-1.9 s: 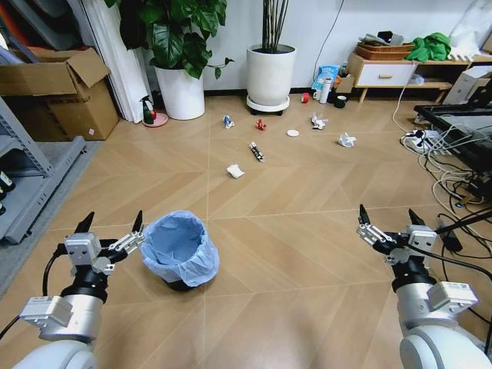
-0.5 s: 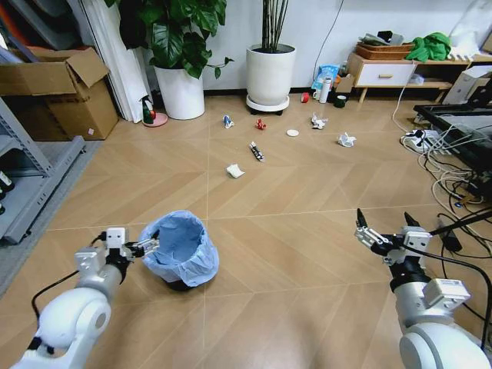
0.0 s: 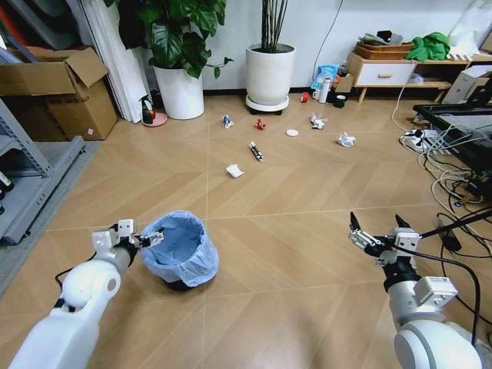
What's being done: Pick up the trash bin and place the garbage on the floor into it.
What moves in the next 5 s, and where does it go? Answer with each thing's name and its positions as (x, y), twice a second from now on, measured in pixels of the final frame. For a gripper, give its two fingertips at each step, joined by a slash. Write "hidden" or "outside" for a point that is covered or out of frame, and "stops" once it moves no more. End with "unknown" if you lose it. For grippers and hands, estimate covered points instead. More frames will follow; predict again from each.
trash bin with blue liner: (180, 250) (180, 250) (180, 250) (179, 248) (168, 235) (163, 223) (163, 217) (166, 217) (169, 216) stops
white folded paper: (235, 171) (235, 171) (235, 171) (235, 171) (235, 171) (235, 171) (235, 175) (235, 181) (235, 188) (237, 204) (240, 224)
long black and white wrapper: (257, 151) (257, 151) (257, 151) (257, 151) (257, 151) (257, 151) (257, 155) (258, 160) (258, 165) (261, 177) (266, 193)
crushed red can: (261, 125) (261, 125) (261, 125) (261, 125) (261, 125) (261, 125) (261, 127) (262, 131) (262, 135) (265, 143) (269, 154)
robot's left gripper: (136, 232)/(163, 229) (137, 241)/(162, 237) (142, 242)/(160, 239) (148, 242)/(152, 241) (135, 233)/(135, 233) (118, 214)/(119, 214) (127, 216)/(127, 216) (129, 213)/(129, 213) (131, 213)/(131, 213) stops
robot's right gripper: (393, 216)/(354, 214) (392, 218)/(354, 216) (392, 218)/(354, 216) (392, 217)/(354, 215) (397, 213)/(359, 209) (407, 209)/(367, 206) (407, 208)/(366, 206) (404, 209)/(363, 207) stops

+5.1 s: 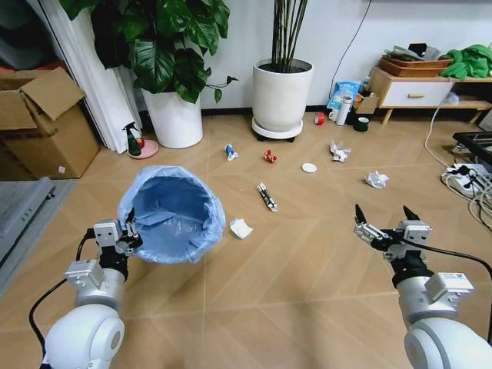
trash bin with blue liner: (171, 214) (173, 215) (172, 215) (171, 217) (166, 218) (161, 220) (162, 220) (165, 219) (167, 220) (175, 226) (188, 238)
white folded paper: (241, 228) (248, 259) (254, 289) (256, 300) (256, 298) (256, 298) (256, 299) (255, 302) (254, 294) (244, 256) (216, 198)
long black and white wrapper: (268, 197) (276, 220) (284, 242) (286, 250) stops
crushed red can: (270, 157) (278, 172) (284, 186) (286, 191) stops
robot's left gripper: (133, 212)/(133, 212) (134, 212)/(134, 212) (133, 213)/(133, 213) (133, 214)/(133, 214) (127, 218)/(127, 218) (124, 221)/(124, 221) (126, 220)/(126, 220) (128, 219)/(128, 219) (129, 219)/(129, 219) (137, 221)/(137, 221) (157, 232)/(157, 232)
robot's right gripper: (401, 207)/(360, 207) (399, 209)/(358, 208) (394, 210)/(354, 210) (351, 221)/(321, 231) (295, 253)/(278, 270) (254, 281)/(241, 302) (252, 287)/(238, 307) (253, 293)/(244, 305) (251, 295)/(250, 297) (256, 242)/(256, 242) (215, 174)/(214, 174)

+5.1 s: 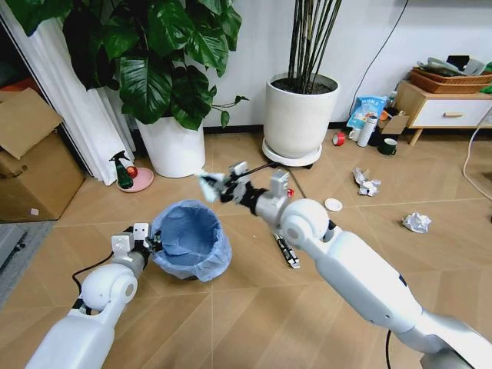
white folded paper: (211, 186) (190, 221) (191, 236) (191, 251) stops
robot's right gripper: (205, 176)/(205, 176) (188, 213)/(183, 216) (193, 208)/(177, 220) (254, 178)/(230, 187) (305, 228)/(285, 234) (298, 248)/(279, 252) (295, 253)/(286, 255) (295, 256)/(295, 256) (294, 255)/(294, 255) (296, 248)/(296, 248) (300, 249)/(291, 252)

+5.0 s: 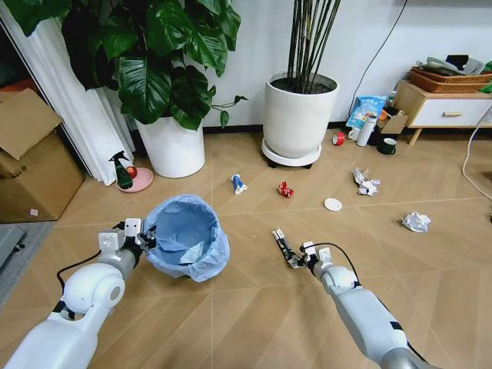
trash bin with blue liner: (187, 238) (187, 238) (188, 238) (188, 238) (188, 238) (195, 245) (202, 250) (201, 249) (199, 246) (192, 242) (192, 242)
white folded paper: (192, 252) (192, 253) (193, 253) (193, 252) (193, 252) (200, 261) (206, 267) (204, 266) (202, 265) (196, 262) (196, 262)
long black and white wrapper: (286, 248) (286, 248) (286, 248) (286, 246) (286, 218) (250, 171) (192, 190) (187, 215) (205, 255) (199, 251) (200, 251)
robot's left gripper: (155, 228)/(155, 228) (155, 228)/(155, 228) (156, 228)/(156, 228) (156, 227)/(156, 227) (156, 227)/(156, 227) (165, 233)/(165, 233) (173, 237)/(174, 237) (170, 235)/(170, 235) (169, 232)/(169, 232) (159, 230)/(159, 230) (160, 230)/(161, 230)
robot's right gripper: (300, 249)/(291, 252) (301, 249)/(282, 254) (297, 253)/(285, 257) (292, 257)/(290, 257) (290, 231)/(289, 231) (256, 183)/(255, 184) (201, 208)/(199, 209) (200, 217)/(193, 224) (214, 201)/(193, 217) (300, 183)/(275, 193) (340, 202)/(313, 209)

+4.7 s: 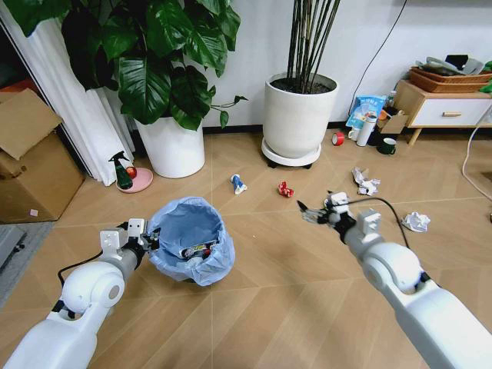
trash bin with blue liner: (191, 241) (193, 243) (195, 243) (195, 244) (196, 244) (196, 244) (197, 244) (197, 244) (197, 244) (186, 241) (175, 238)
white folded paper: (195, 261) (196, 264) (198, 264) (198, 264) (198, 265) (198, 265) (199, 265) (200, 265) (200, 265) (190, 262) (180, 258)
long black and white wrapper: (198, 250) (201, 251) (203, 251) (204, 252) (204, 253) (204, 253) (204, 253) (204, 253) (204, 252) (194, 250) (183, 248)
crushed red can: (286, 190) (286, 191) (287, 197) (291, 210) (296, 227) (299, 244) (277, 247) (271, 256) (272, 272) stops
robot's left gripper: (159, 230)/(159, 230) (162, 231)/(162, 231) (163, 231)/(163, 231) (164, 231)/(164, 231) (164, 232)/(164, 232) (164, 232)/(164, 232) (164, 232)/(165, 232) (165, 232)/(165, 232) (165, 232)/(166, 232) (153, 229)/(153, 229) (140, 227)/(140, 227)
robot's right gripper: (327, 193)/(301, 202) (342, 203)/(315, 211) (339, 205)/(312, 213) (336, 207)/(309, 215) (334, 209)/(308, 218) (334, 212)/(307, 220) (333, 213)/(307, 222) (333, 214)/(307, 223) (331, 218)/(305, 228) (313, 256)/(293, 269) (292, 267)/(274, 279)

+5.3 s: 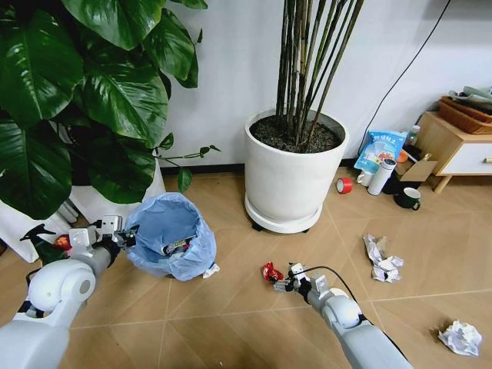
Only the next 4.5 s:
trash bin with blue liner: (171, 236) (171, 234) (172, 233) (173, 232) (175, 233) (178, 237) (181, 240) (178, 238) (162, 234) (141, 231)
white folded paper: (176, 256) (177, 254) (178, 253) (178, 252) (180, 254) (183, 258) (185, 260) (183, 259) (172, 258) hidden
long black and white wrapper: (179, 246) (180, 244) (180, 243) (181, 242) (183, 243) (187, 247) (189, 249) (186, 248) (169, 247) (149, 244)
crushed red can: (272, 274) (272, 274) (272, 273) (272, 271) (271, 251) (256, 208) (202, 187) (171, 219) (153, 238) (132, 235)
robot's left gripper: (138, 227)/(138, 227) (138, 225)/(138, 225) (138, 224)/(138, 224) (139, 223)/(139, 223) (140, 224)/(140, 224) (146, 227)/(146, 227) (150, 228)/(150, 228) (148, 227)/(148, 227) (129, 225)/(129, 225) (104, 221)/(105, 221)
robot's right gripper: (286, 265)/(268, 276) (284, 270)/(267, 281) (280, 270)/(264, 280) (276, 272)/(267, 278) (277, 264)/(267, 269) (270, 213)/(259, 219) (189, 190)/(177, 200) (181, 209)/(163, 225) (214, 187)/(190, 199) (240, 223)/(220, 235)

